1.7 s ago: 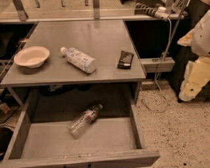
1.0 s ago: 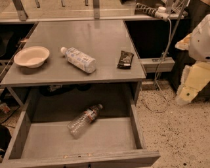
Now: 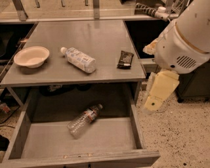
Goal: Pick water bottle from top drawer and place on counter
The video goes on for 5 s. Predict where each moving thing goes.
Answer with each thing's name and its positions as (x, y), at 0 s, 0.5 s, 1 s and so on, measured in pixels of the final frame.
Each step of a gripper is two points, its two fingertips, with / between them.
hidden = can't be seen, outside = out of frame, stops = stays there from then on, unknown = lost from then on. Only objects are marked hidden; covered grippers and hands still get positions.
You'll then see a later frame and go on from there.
robot gripper with yellow fingers: (148, 112)/(144, 50) (129, 122)/(126, 62) (110, 132)/(109, 74) (111, 132)/(108, 74) (103, 136)/(100, 82) (95, 140)/(92, 91) (92, 141)/(90, 94) (87, 140)/(84, 94) (80, 138)/(76, 94) (76, 138)/(70, 95) (76, 138)/(70, 96)

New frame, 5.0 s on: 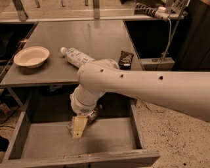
clear water bottle with red-striped label: (84, 121) (84, 121) (84, 121) (84, 121) (84, 121) (84, 122) (84, 122) (85, 122) (88, 121) (92, 118) (100, 108)
robot gripper with yellow fingers: (76, 138)/(70, 96) (78, 139)/(72, 99) (79, 139)/(73, 101) (83, 138)/(76, 102) (84, 141)/(77, 105) (81, 136)/(76, 112) (80, 133)/(76, 116) (80, 131)/(77, 117) (82, 131)/(80, 117) (85, 127)/(83, 114) (92, 118)/(91, 105)

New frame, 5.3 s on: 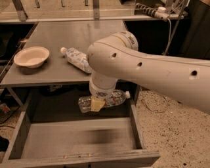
clear water bottle with red-striped label: (103, 101) (107, 96) (116, 82) (126, 67) (132, 56) (133, 48) (127, 41) (120, 34) (107, 31) (99, 29) (100, 30)
robot gripper with yellow fingers: (94, 111)/(94, 98) (98, 106)/(98, 93) (107, 92)/(107, 79) (116, 77)/(116, 65) (122, 67)/(122, 54) (123, 58)/(122, 46) (117, 51)/(117, 39) (111, 44)/(110, 33) (100, 41)/(99, 30) (92, 39)/(92, 28) (93, 39)/(93, 29)

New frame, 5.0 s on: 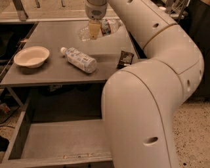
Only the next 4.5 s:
clear water bottle with red-striped label: (100, 30) (99, 32) (96, 34) (94, 37) (91, 38) (92, 38) (93, 39) (94, 40) (94, 42) (95, 42)
robot gripper with yellow fingers: (93, 39)/(93, 29) (92, 41)/(92, 31) (90, 42)/(90, 33) (87, 45)/(87, 35) (85, 46)/(85, 37) (86, 46)/(86, 37) (87, 46)/(87, 38) (87, 47)/(88, 39) (88, 48)/(88, 40) (88, 49)/(89, 40)

